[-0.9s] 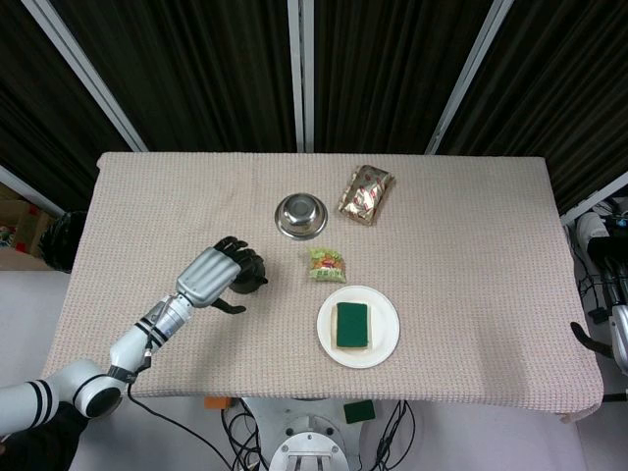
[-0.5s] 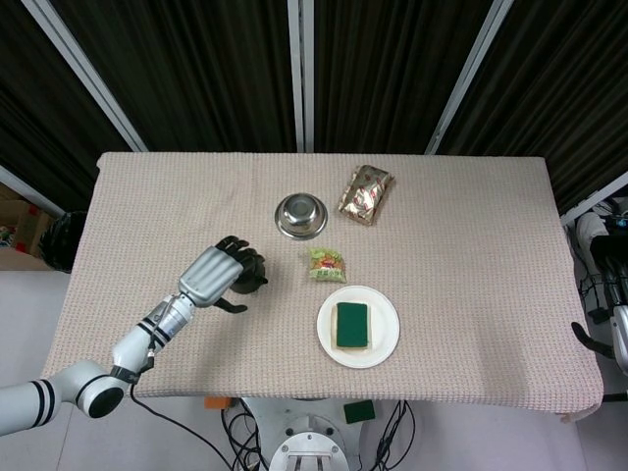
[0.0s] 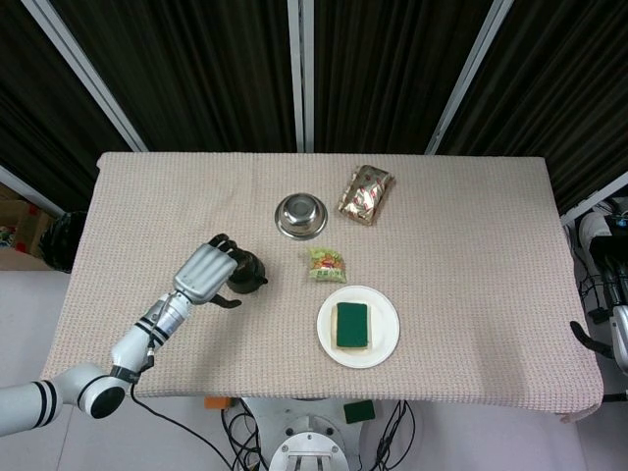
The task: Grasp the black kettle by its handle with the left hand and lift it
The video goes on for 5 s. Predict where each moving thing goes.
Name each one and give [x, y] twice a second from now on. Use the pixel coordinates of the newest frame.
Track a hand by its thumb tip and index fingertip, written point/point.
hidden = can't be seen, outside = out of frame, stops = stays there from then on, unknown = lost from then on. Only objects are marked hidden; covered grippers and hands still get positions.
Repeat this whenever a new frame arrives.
black kettle: [246, 273] [246, 273] [246, 273] [246, 273] [246, 273] [245, 273] [241, 275] [238, 282] [238, 287] [237, 292] [237, 294]
left robot hand: [240, 302]/[248, 259] [239, 307]/[242, 262] [235, 306]/[241, 266] [232, 307]/[239, 270] [230, 310]/[235, 275] [228, 313]/[231, 281] [227, 314]/[229, 286] [230, 310]/[229, 285] [235, 306]/[234, 281] [241, 304]/[237, 279] [244, 301]/[238, 279]

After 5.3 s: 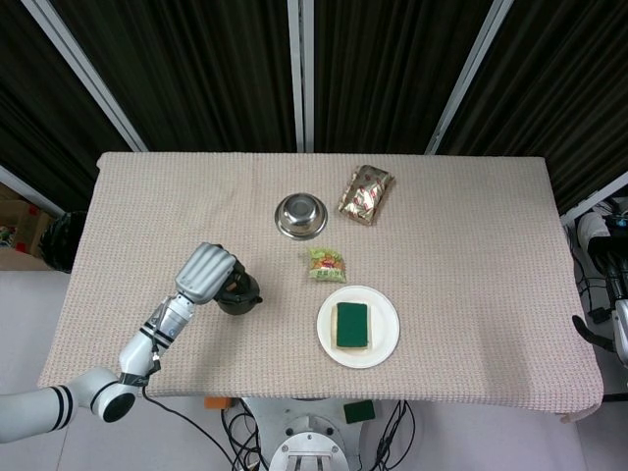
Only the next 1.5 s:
black kettle: [237, 293] [237, 293] [237, 290] [231, 276]
robot's left hand: [235, 291] [234, 288] [233, 284] [233, 278]

